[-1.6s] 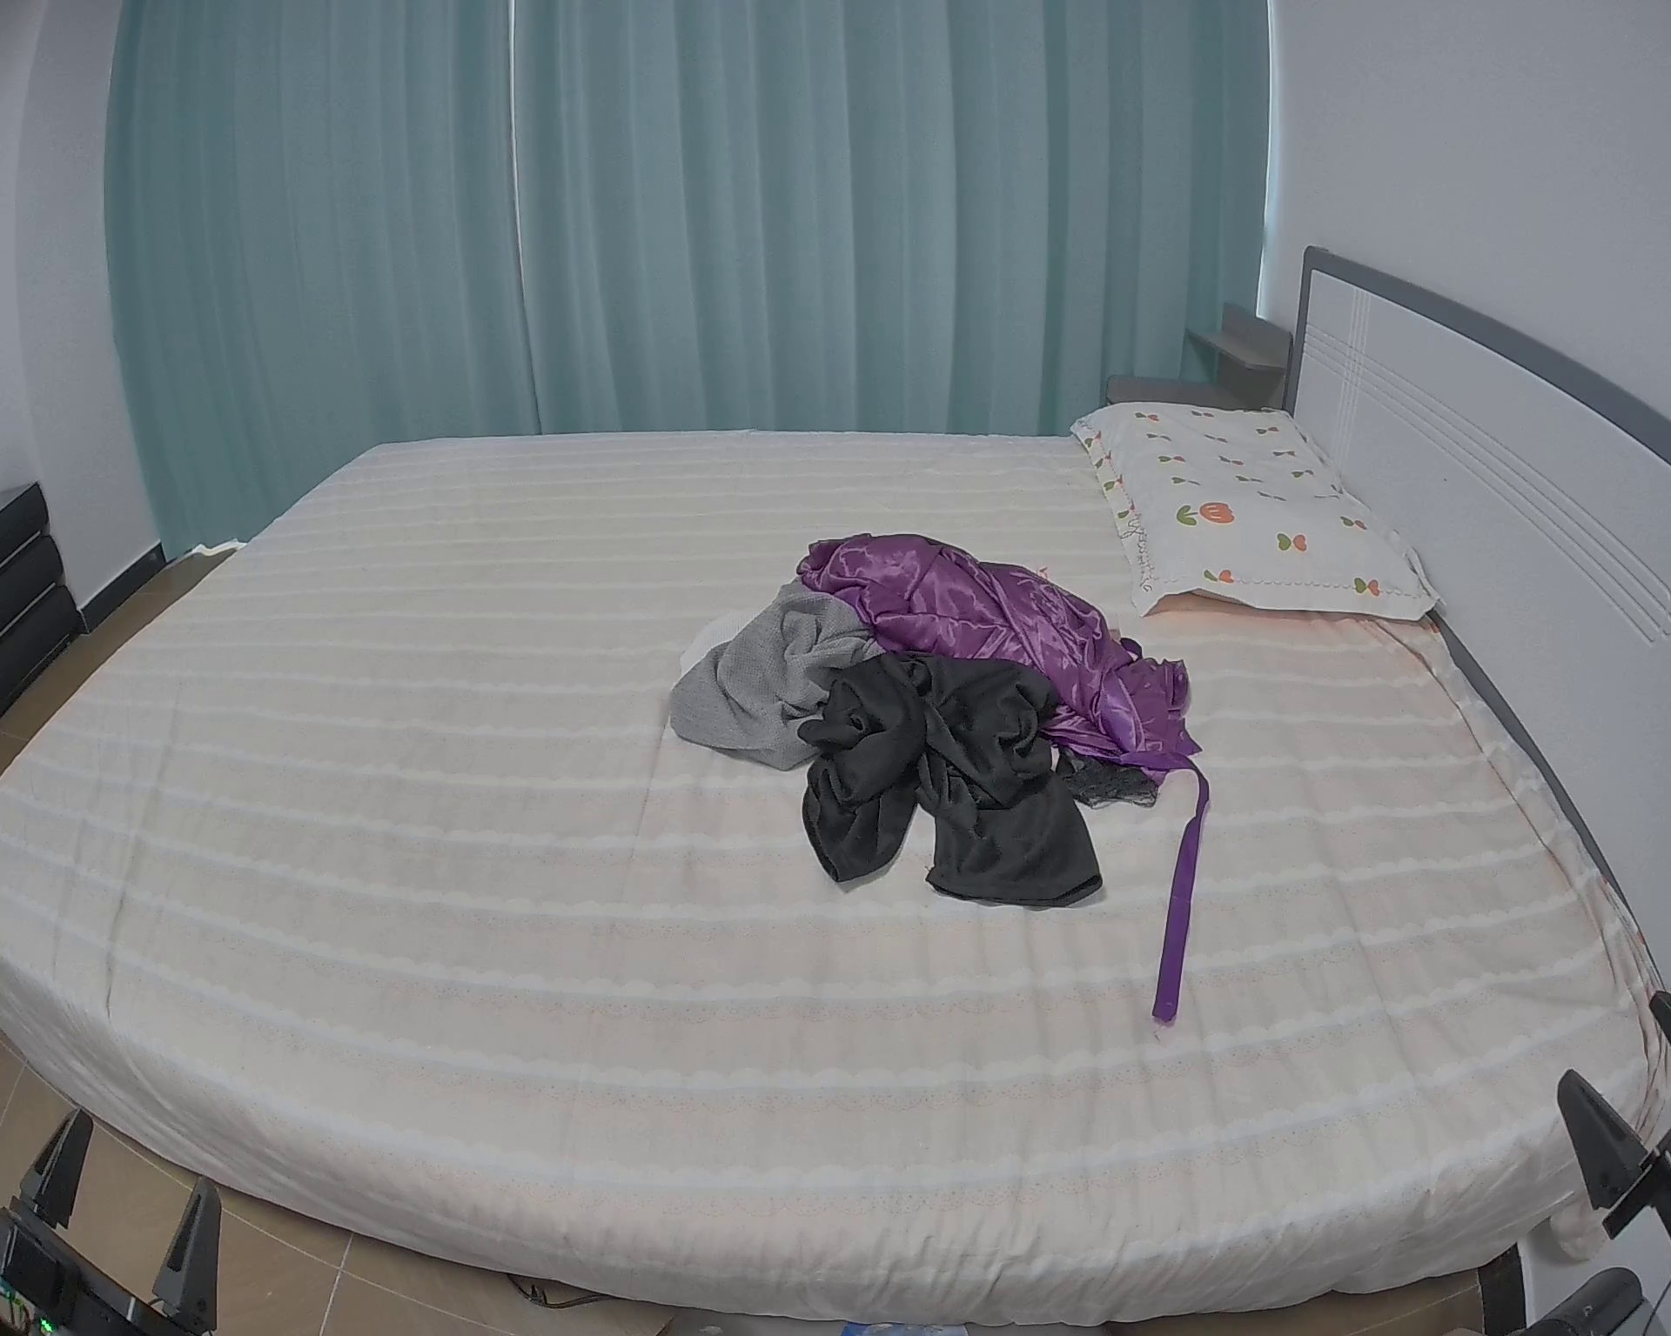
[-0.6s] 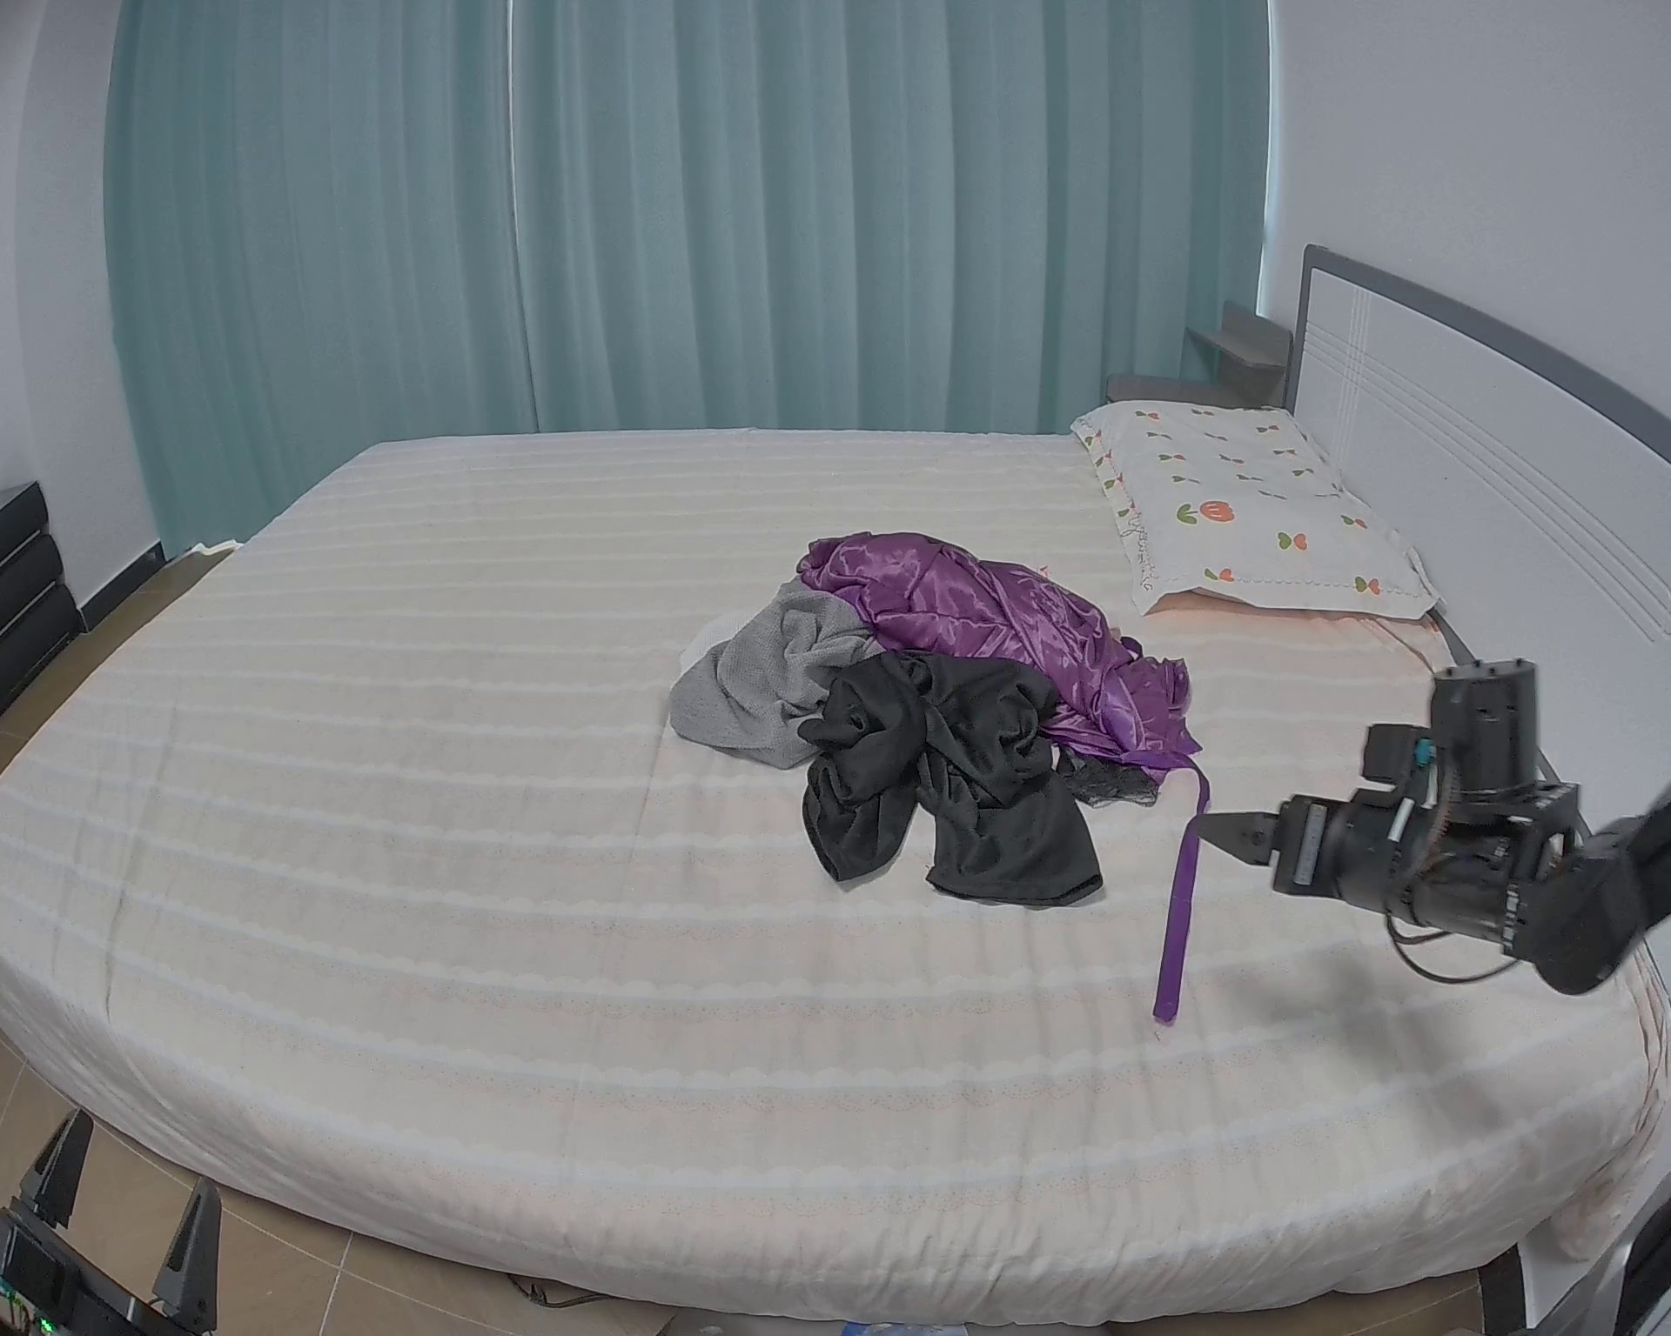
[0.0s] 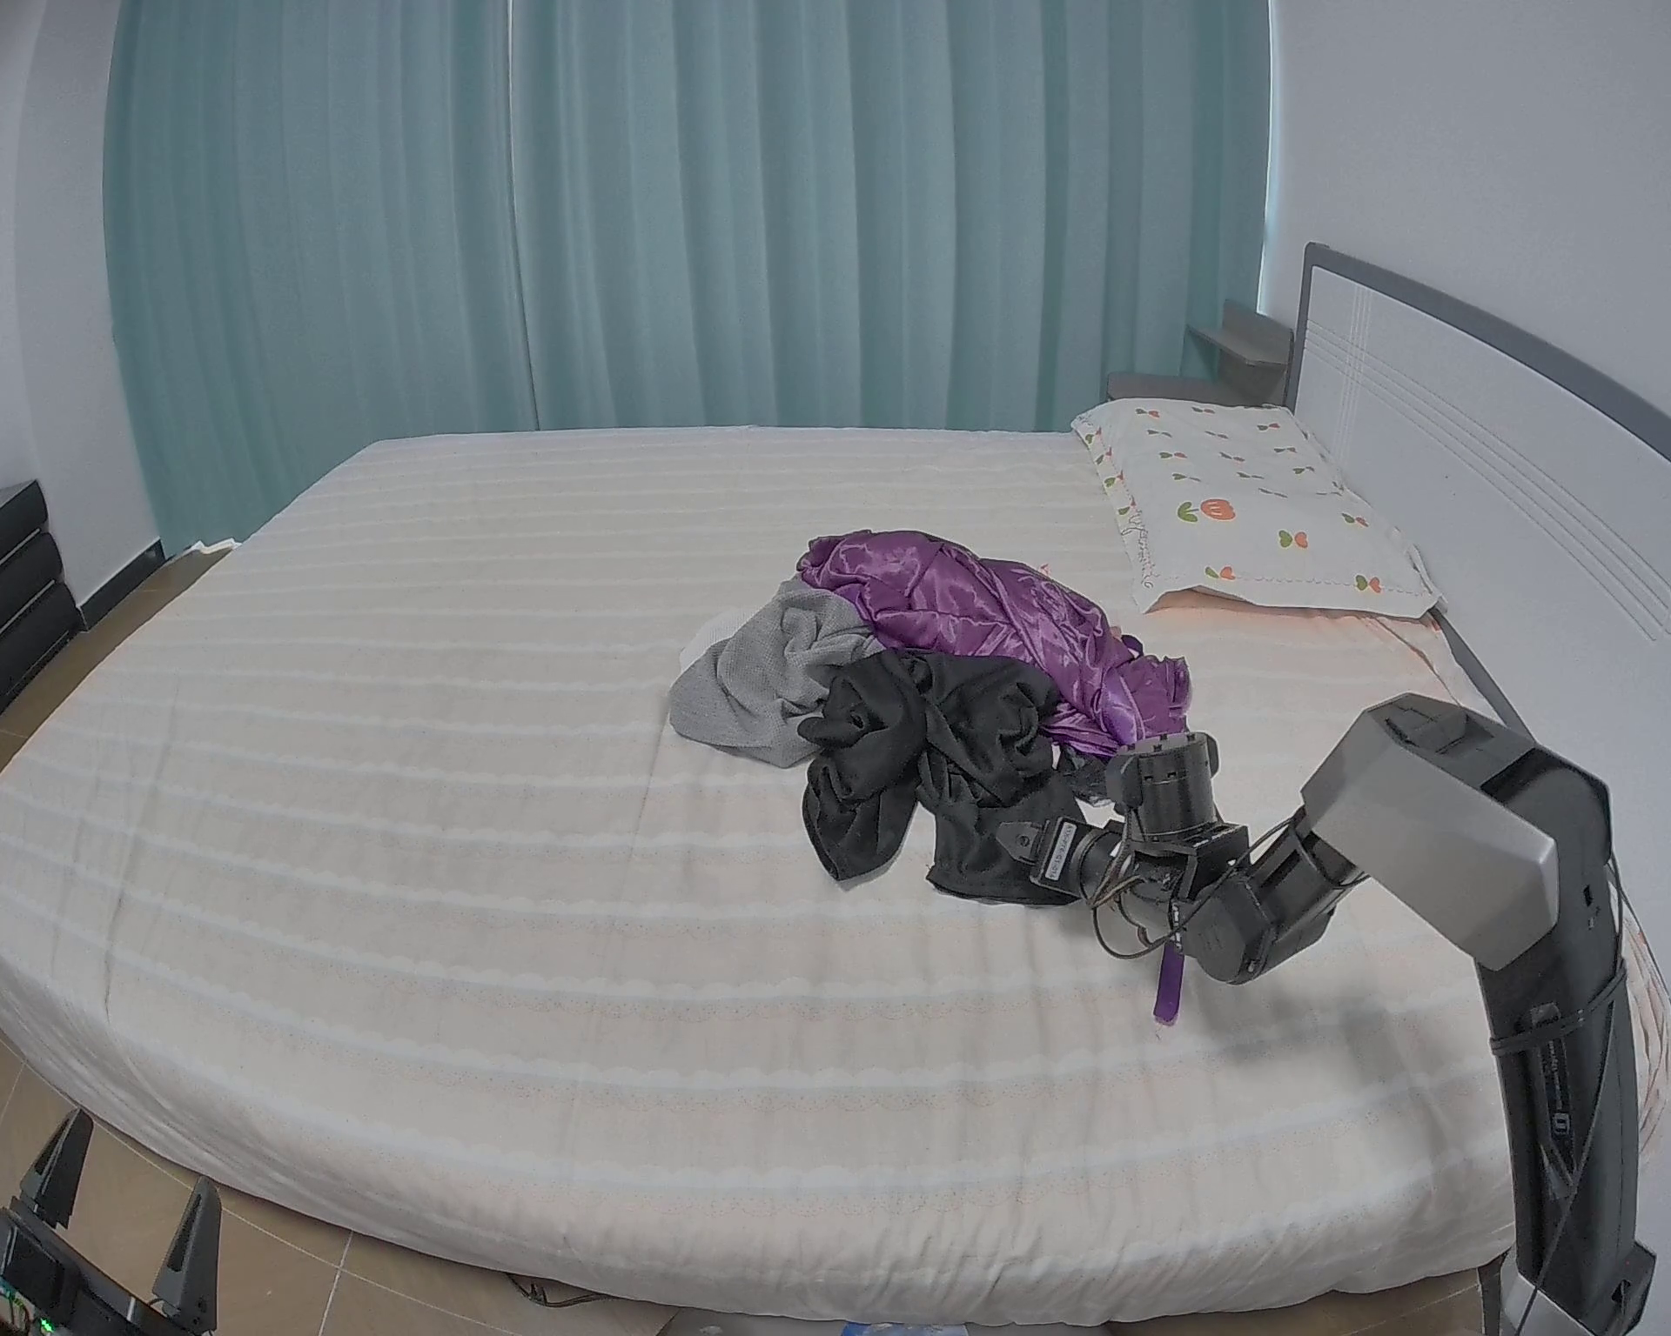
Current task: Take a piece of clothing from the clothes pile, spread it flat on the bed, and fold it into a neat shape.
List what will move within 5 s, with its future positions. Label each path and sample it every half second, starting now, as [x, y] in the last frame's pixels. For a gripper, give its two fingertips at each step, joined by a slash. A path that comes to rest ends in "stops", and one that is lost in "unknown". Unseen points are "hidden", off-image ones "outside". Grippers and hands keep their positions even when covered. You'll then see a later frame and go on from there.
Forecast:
black T-shirt: [948, 767] [946, 766] [944, 765] [949, 771] [962, 784] [976, 780] [990, 773] [1003, 767] [1006, 764] [1011, 752] [1015, 754]
robot's left gripper: [86, 1114]/[204, 1181] [86, 1114]/[203, 1181] [86, 1114]/[204, 1181] [86, 1114]/[204, 1181] [85, 1112]/[208, 1185] [11, 1020]/[98, 1078] [196, 938]/[304, 977] [449, 917]/[579, 930] [628, 953]/[762, 975] [722, 981]/[850, 1007] [762, 931]/[883, 945]
robot's right gripper: [1011, 832]/[1105, 863] [1004, 852]/[1081, 877] [1043, 851]/[1050, 855] [1061, 799]/[1068, 804] [1088, 715]/[1095, 721] [1102, 656]/[1108, 663] [1104, 644]/[1111, 651] [1138, 620]/[1144, 627] [1140, 612]/[1146, 618] [1133, 578]/[1139, 585] [1121, 547]/[1127, 555]

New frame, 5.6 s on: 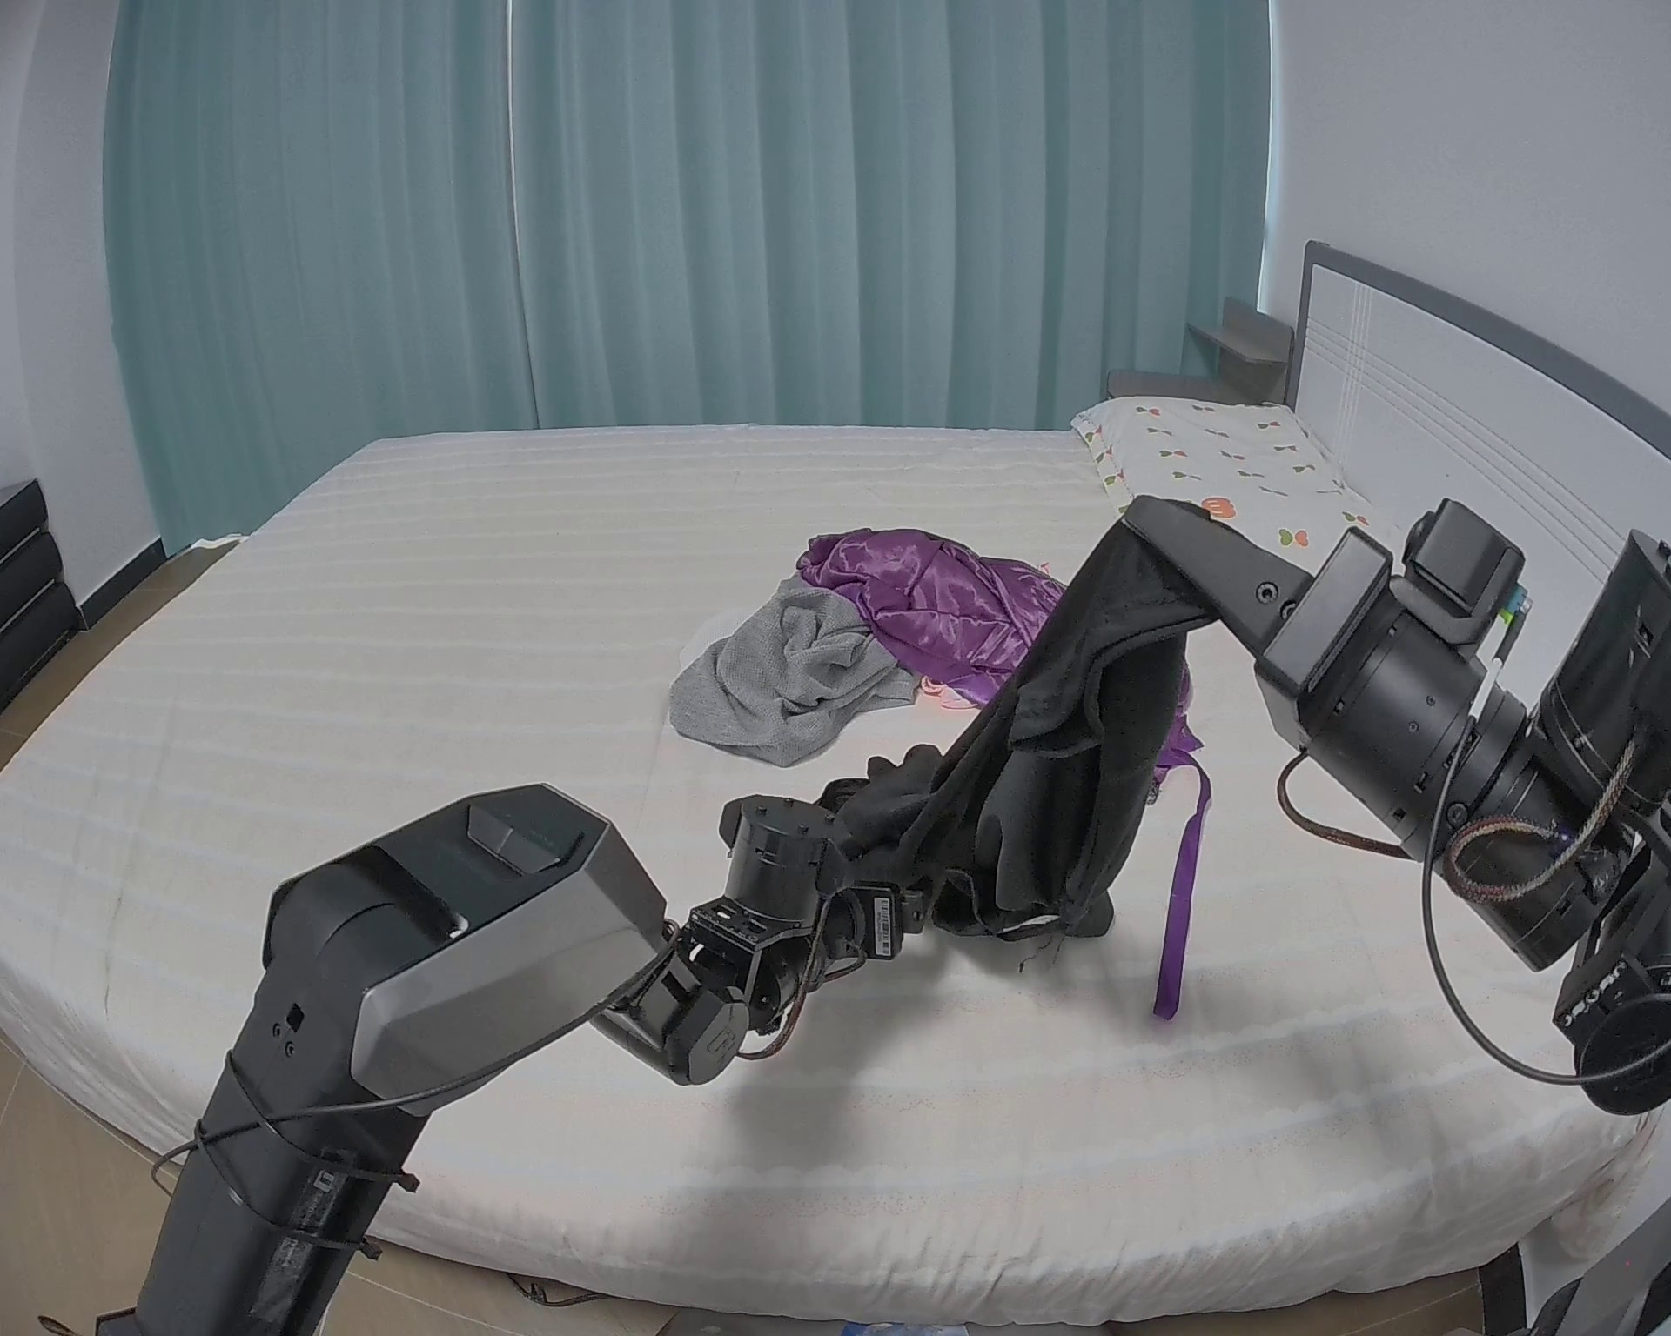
black T-shirt: [1031, 757] [1031, 772] [1020, 814] [963, 807] [922, 840] [918, 904] [913, 897] [921, 886] [933, 882] [951, 892] [963, 905]
robot's left gripper: [802, 873]/[918, 879] [833, 849]/[840, 850] [734, 802]/[742, 802] [609, 616]/[617, 612] [625, 746]/[631, 742] [666, 888]/[673, 885] [669, 879]/[676, 875] [667, 859]/[674, 856] [656, 855]/[663, 851] [648, 844]/[655, 840] [644, 838]/[651, 834]
robot's right gripper: [1140, 515]/[1145, 524] [1153, 537]/[1158, 545] [1185, 582]/[1191, 589] [1237, 427]/[1243, 435] [1191, 698]/[1197, 703] [1170, 814]/[1176, 818] [1165, 817]/[1171, 821] [1162, 811]/[1168, 815] [1171, 791]/[1177, 795] [1182, 776]/[1187, 782] [1188, 768]/[1193, 773]

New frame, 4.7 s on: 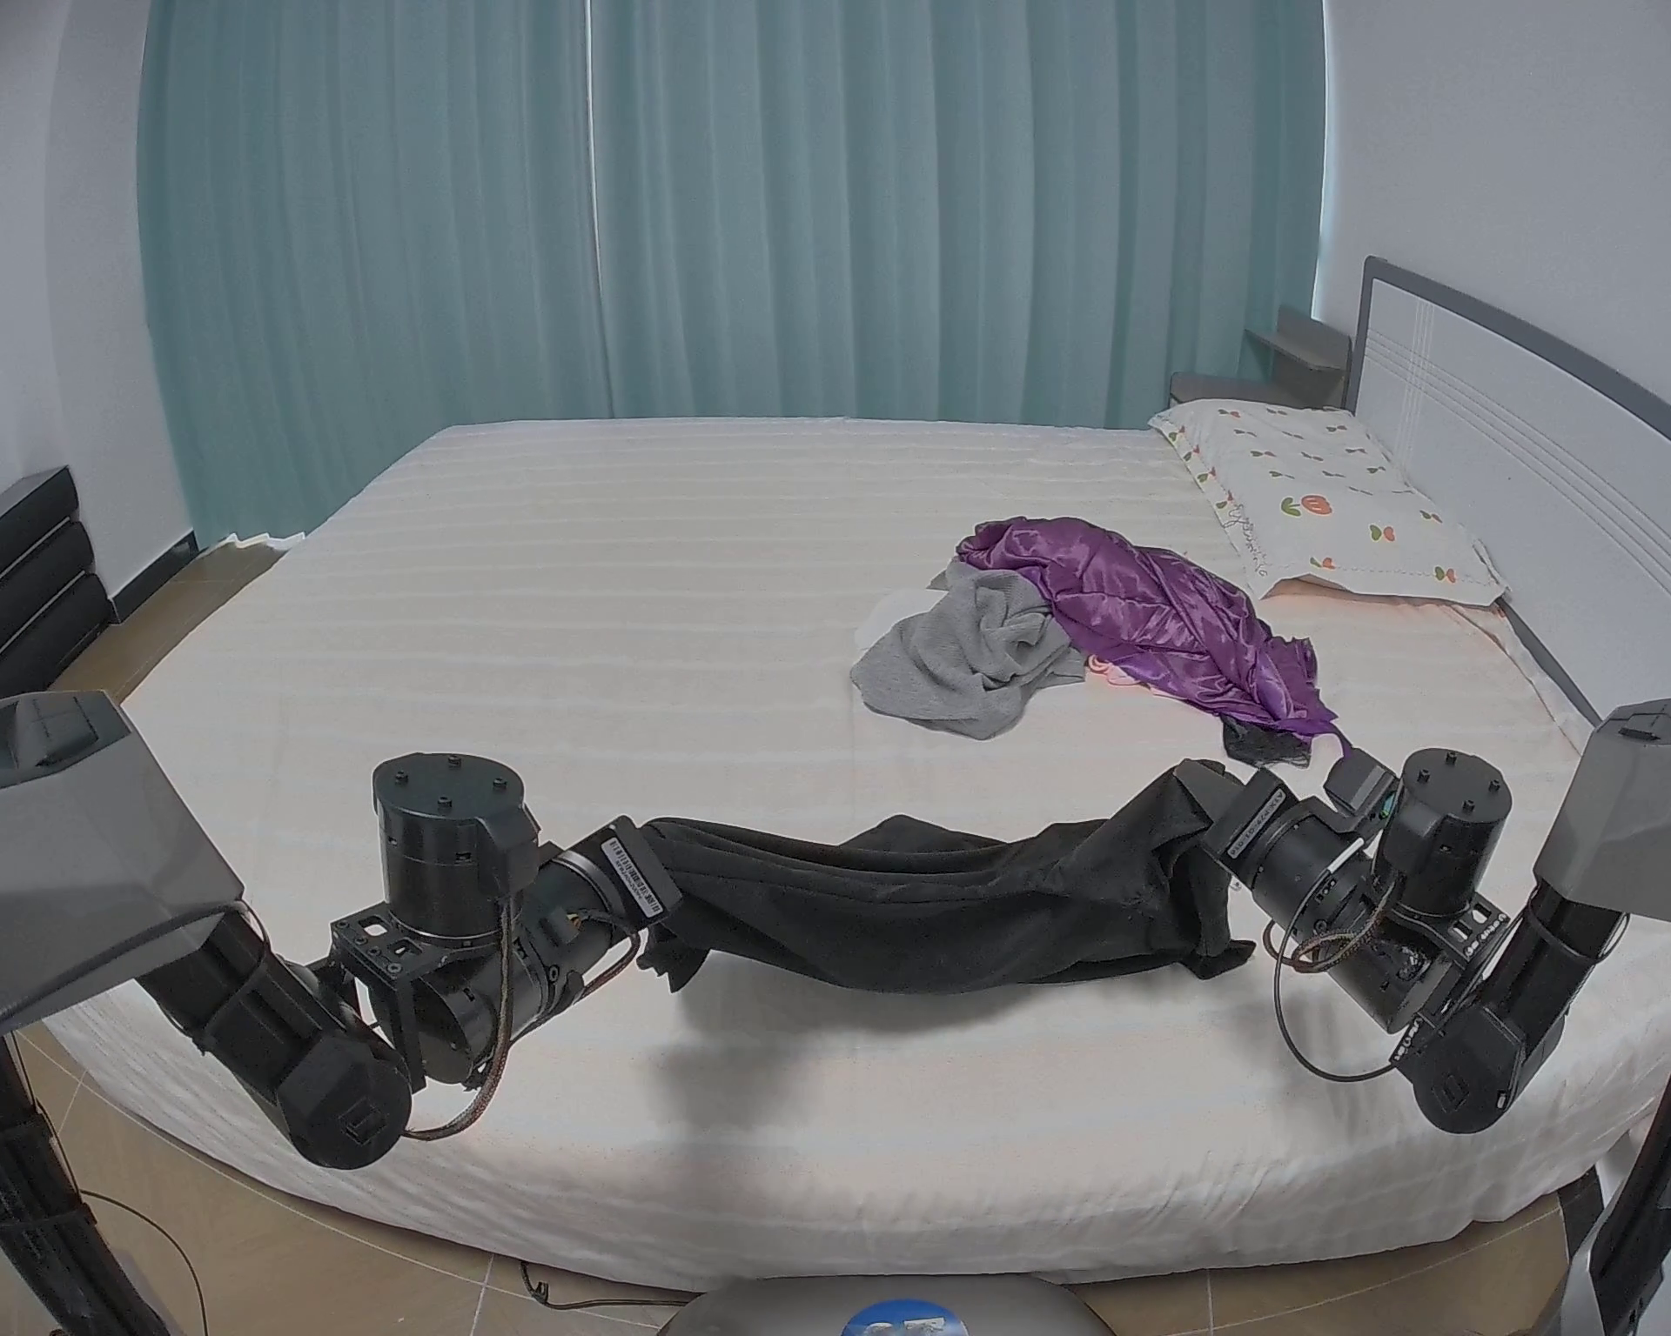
black T-shirt: [958, 900] [966, 908] [964, 910] [963, 922] [954, 923] [957, 878] [956, 808] [937, 813] [916, 868] [903, 911] [892, 935]
robot's left gripper: [647, 841]/[653, 837] [643, 837]/[649, 833] [640, 840]/[646, 836] [625, 852]/[632, 849] [609, 880]/[615, 876] [548, 854]/[555, 850] [476, 776]/[484, 772] [540, 671]/[548, 666] [596, 683]/[602, 679] [640, 762]/[646, 758] [621, 823]/[704, 753]
robot's right gripper: [1185, 772]/[1191, 777] [1188, 767]/[1194, 772] [1190, 766]/[1196, 771] [1197, 768]/[1203, 773] [1223, 822]/[1228, 827] [1319, 741]/[1323, 747] [1406, 555]/[1409, 562] [1316, 471]/[1320, 478] [1201, 528]/[1208, 534] [1139, 641]/[1146, 645] [1101, 655]/[1172, 709]

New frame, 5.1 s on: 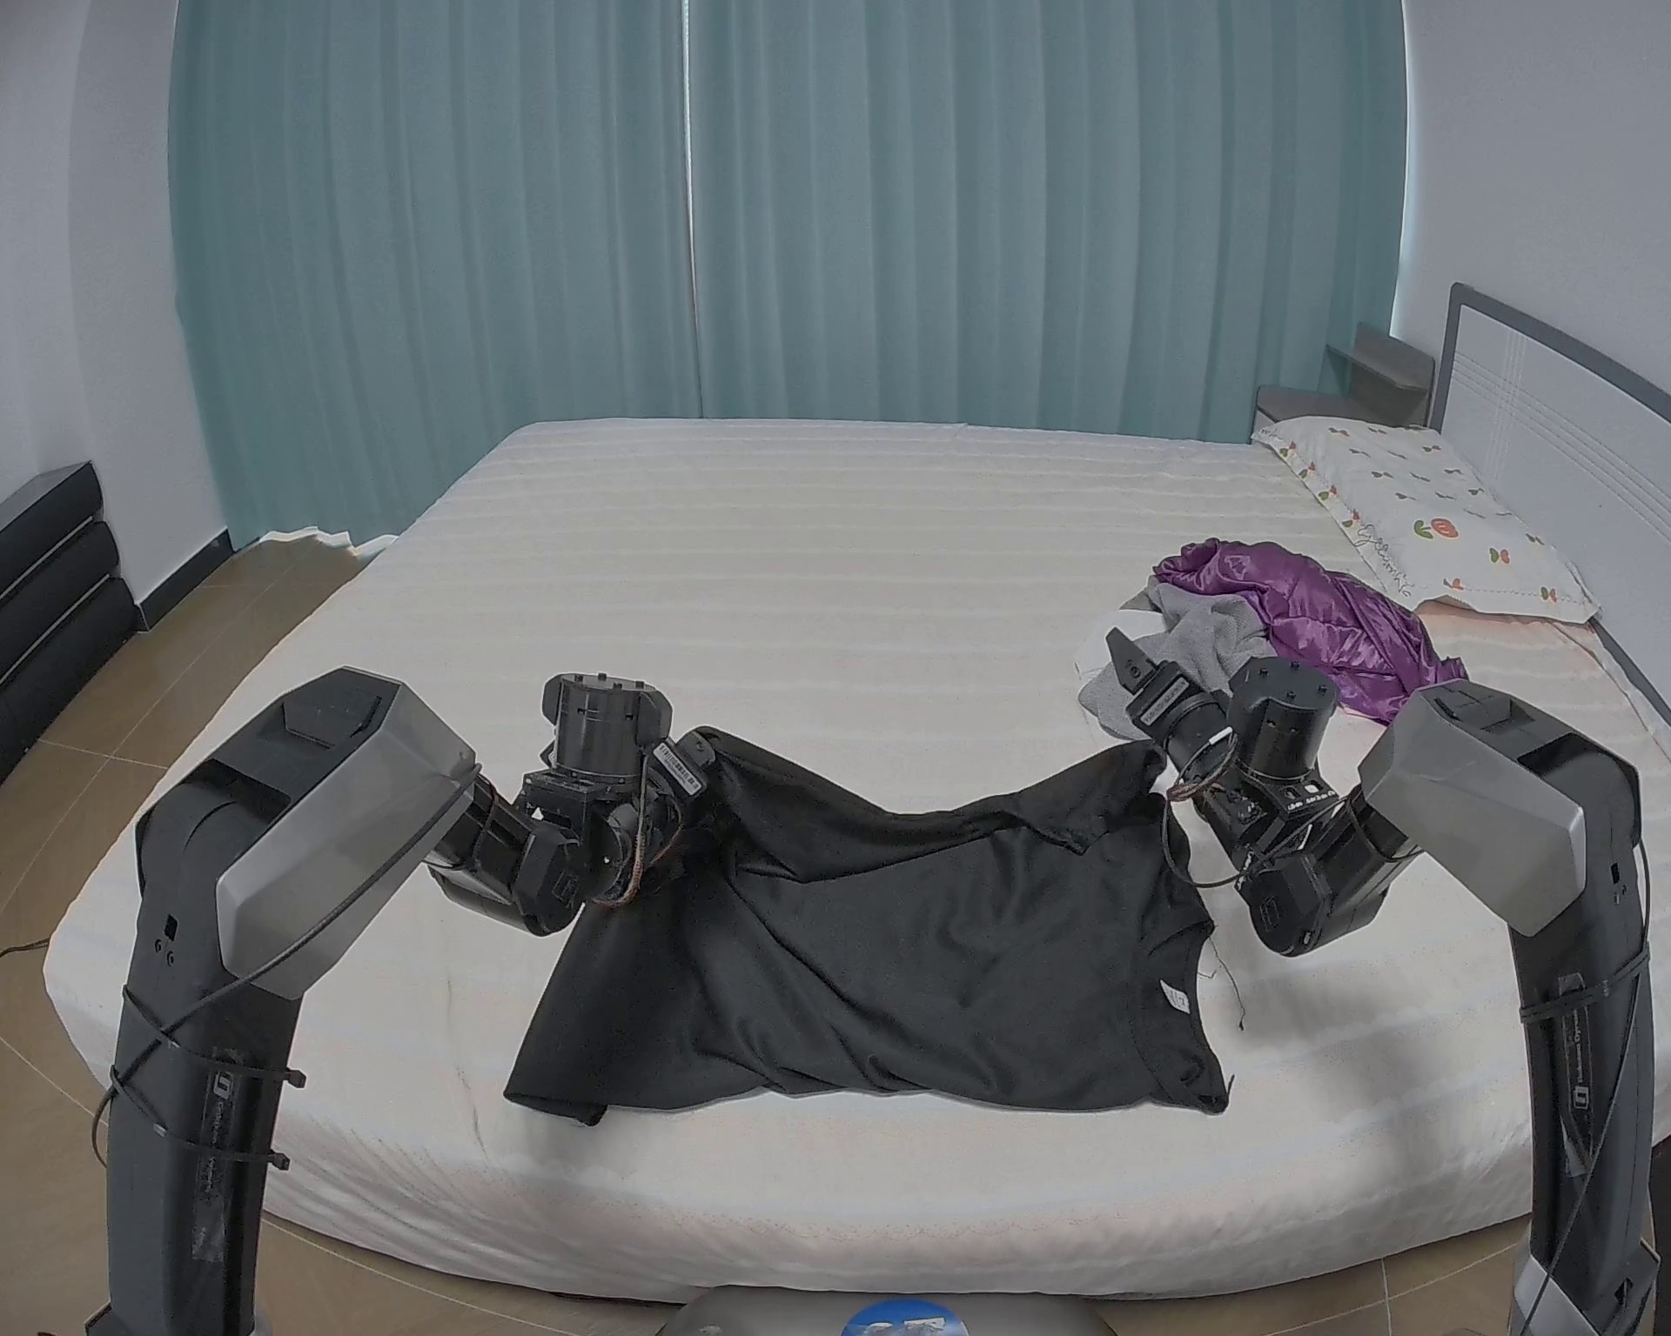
black T-shirt: [890, 939] [888, 934] [876, 925] [877, 939] [877, 938] [875, 935] [871, 932] [868, 932] [867, 932] [867, 928] [864, 911]
robot's left gripper: [620, 818]/[699, 745] [594, 813]/[679, 748] [557, 751]/[630, 673] [546, 864]/[634, 807] [538, 885]/[628, 826] [599, 823]/[612, 813] [578, 719]/[581, 715] [531, 759]/[596, 683] [499, 873]/[571, 791] [484, 975]/[562, 886] [506, 1009]/[584, 918]
robot's right gripper: [1120, 640]/[1189, 699] [1129, 714]/[1197, 773] [1154, 758]/[1212, 832] [1162, 814]/[1221, 888] [1179, 831]/[1232, 910] [1177, 834]/[1229, 913] [1181, 823]/[1231, 903] [1185, 826]/[1235, 906] [1202, 834]/[1252, 915] [1226, 911]/[1285, 980] [1224, 947]/[1285, 1013]

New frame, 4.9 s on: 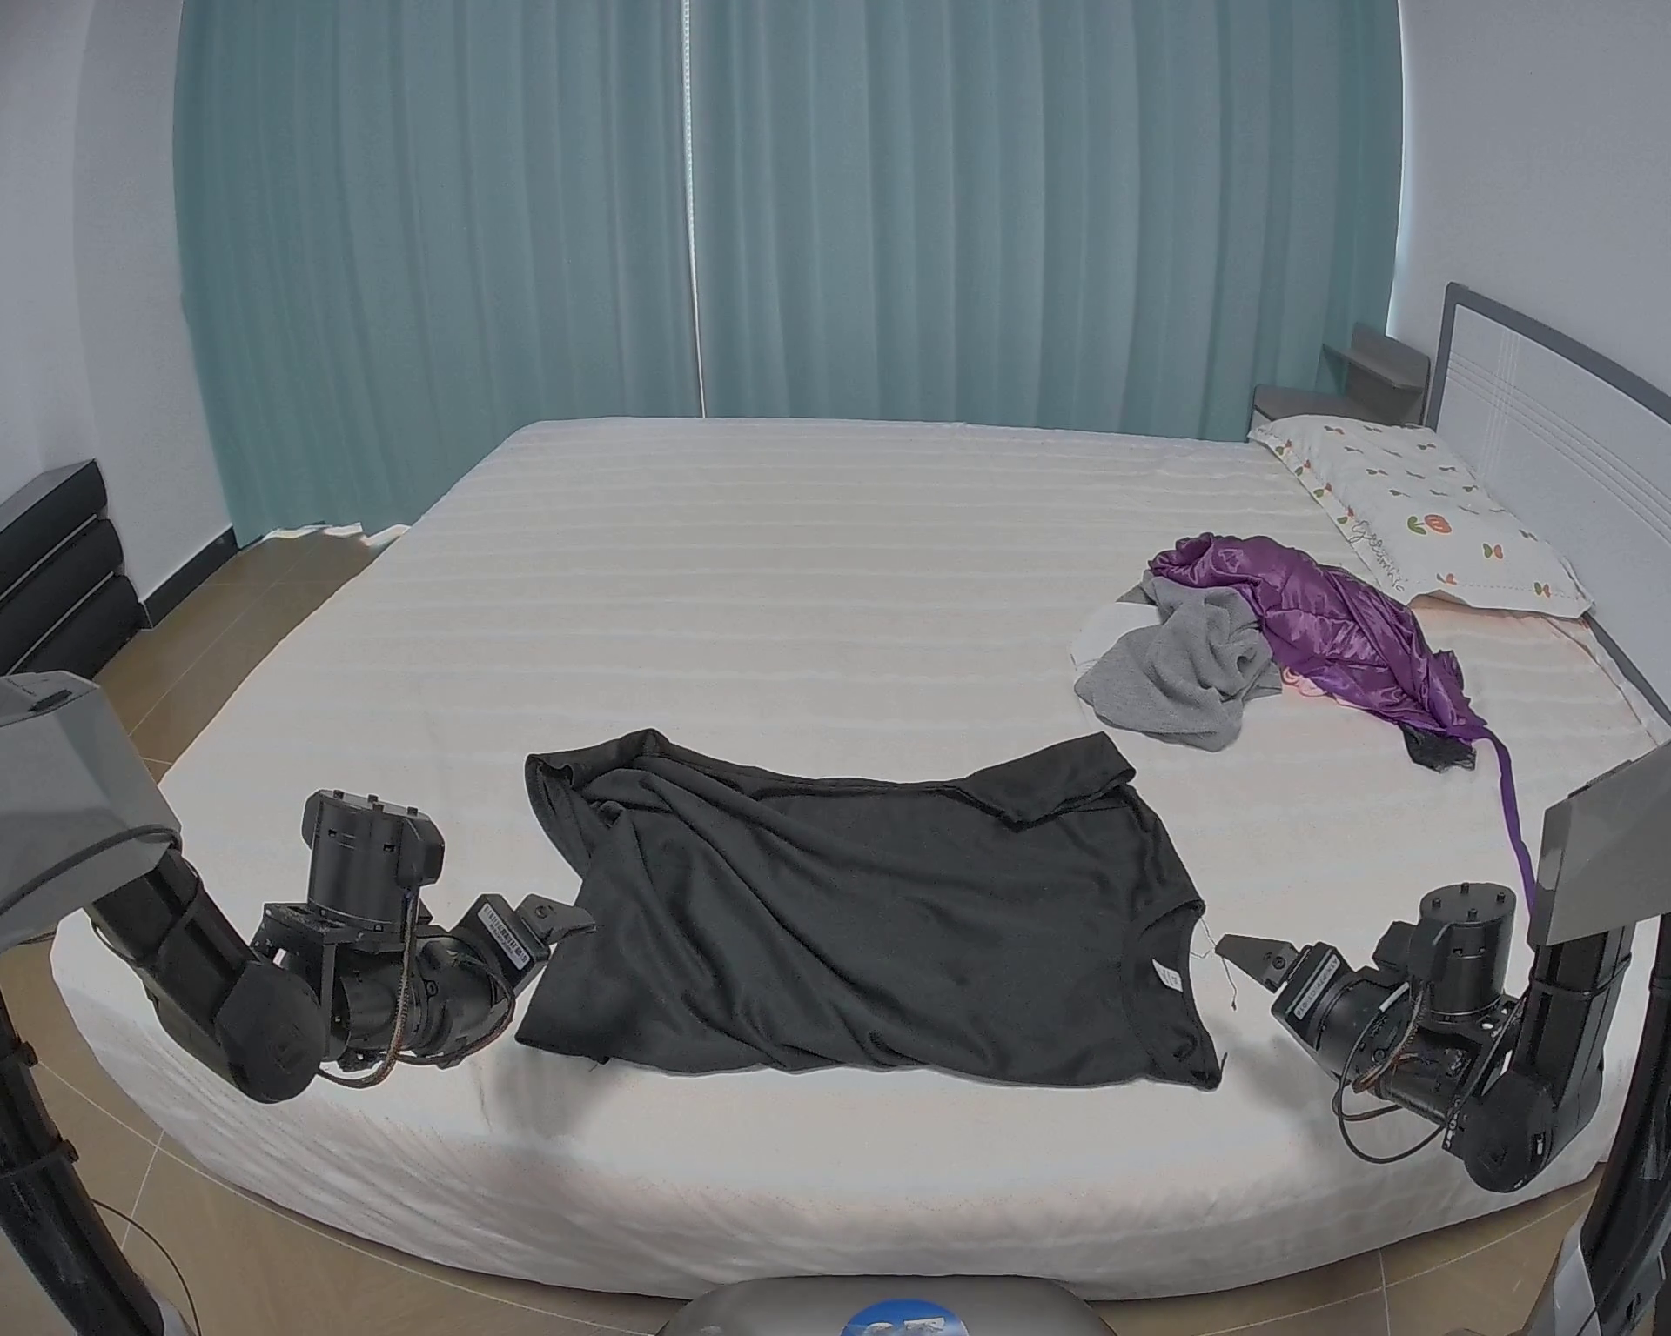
black T-shirt: [867, 913] [854, 902] [834, 899] [804, 911] stops
robot's left gripper: [505, 1010]/[584, 921] [526, 1009]/[599, 913] [531, 1022]/[609, 930] [510, 1052]/[594, 971] [477, 1062]/[568, 994] [477, 1006]/[485, 1000] [434, 976]/[439, 972] [422, 977]/[427, 974] [425, 982]/[430, 978] [446, 1025]/[451, 1021] [452, 1021]/[457, 1018]
robot's right gripper: [1225, 946]/[1285, 1012] [1218, 950]/[1279, 1015] [1211, 958]/[1273, 1023] [1203, 969]/[1266, 1032] [1202, 971]/[1266, 1034] [1185, 987]/[1252, 1047] [1135, 972]/[1204, 1029] [1068, 1009]/[1146, 1056] [1061, 1029]/[1140, 1073] [1091, 1050]/[1096, 1053] [1097, 981]/[1102, 985]

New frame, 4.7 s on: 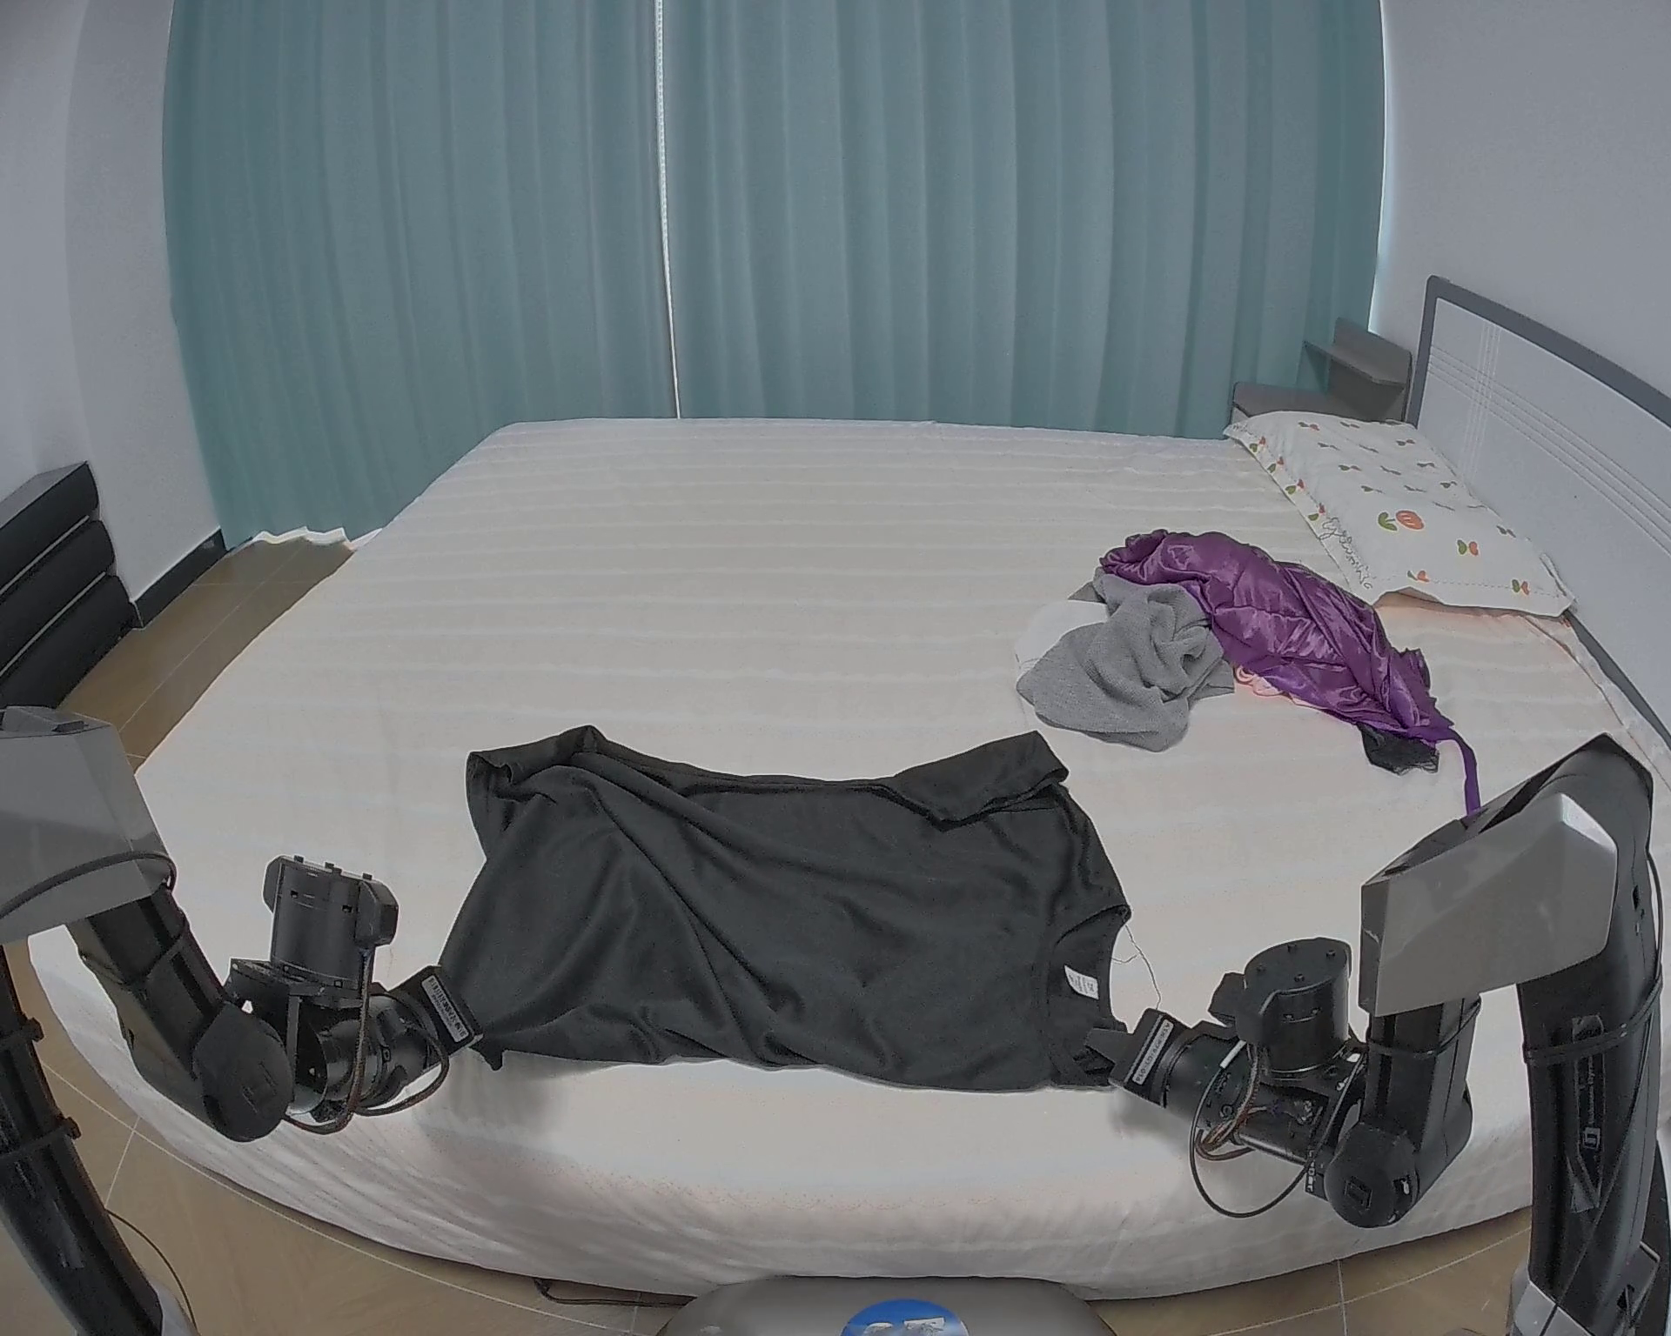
black T-shirt: [796, 913] [790, 904] [783, 895] [783, 879] [778, 882] [781, 882] [781, 882] [781, 882] [781, 881] [784, 883] [801, 901]
robot's left gripper: [449, 1027]/[455, 1024] [454, 1021]/[459, 1017] [449, 971]/[453, 966] [433, 917]/[436, 912] [443, 949]/[446, 944] [447, 955]/[450, 951] [446, 958]/[449, 953] [446, 957]/[450, 952] [446, 955]/[450, 951] [441, 948]/[444, 944] [435, 937]/[439, 933]
robot's right gripper: [1095, 1037]/[1101, 1040] [1097, 946]/[1102, 950] [1119, 865]/[1124, 869] [1070, 772]/[1075, 776] [996, 787]/[1060, 823] [1061, 833]/[1136, 879] [1034, 928]/[1108, 980] [1007, 923]/[1084, 975] [1006, 924]/[1052, 955] [1075, 944]/[1080, 947] [1156, 989]/[1160, 992]

